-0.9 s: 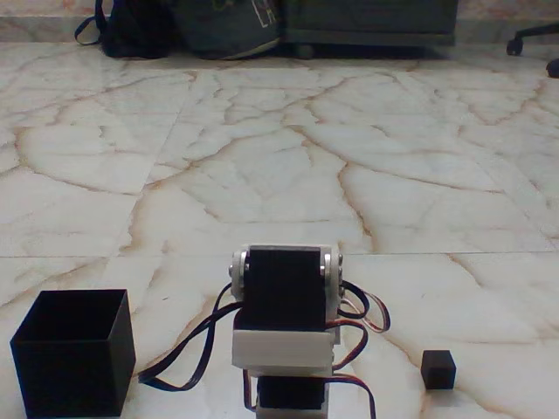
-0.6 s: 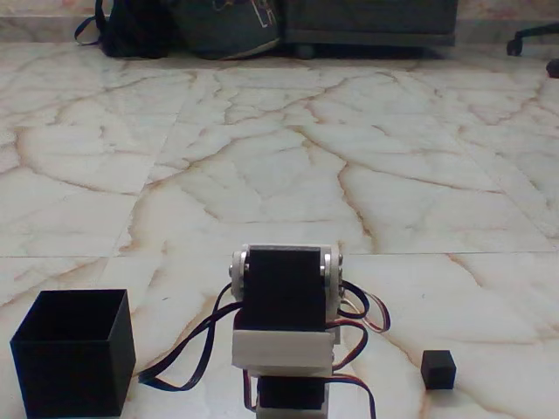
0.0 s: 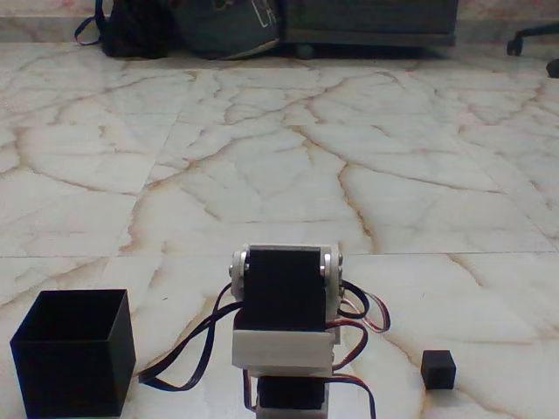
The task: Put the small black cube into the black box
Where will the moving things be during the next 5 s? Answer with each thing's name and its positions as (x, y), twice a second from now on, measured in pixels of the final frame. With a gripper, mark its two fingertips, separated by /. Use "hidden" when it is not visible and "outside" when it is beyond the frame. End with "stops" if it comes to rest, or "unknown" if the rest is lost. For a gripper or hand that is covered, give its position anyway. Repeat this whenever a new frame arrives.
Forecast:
small black cube: (438, 370) (438, 370) (438, 370) (438, 370) (402, 326) (366, 282) (250, 250) (140, 249) (81, 282) hidden hidden
gripper: outside (329, 354)/(330, 359) (462, 341)/(466, 350) (465, 374)/(467, 383) (431, 372)/(432, 375) (362, 303)/(362, 306) (241, 260)/(240, 263) (136, 258)/(135, 262) (70, 304)/(69, 308) (108, 299)/(105, 307) (282, 300)/(282, 309)

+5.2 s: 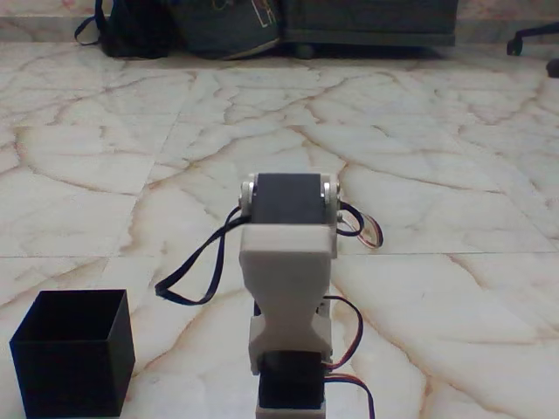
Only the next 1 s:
gripper: (301, 338)/(301, 347) outside outside

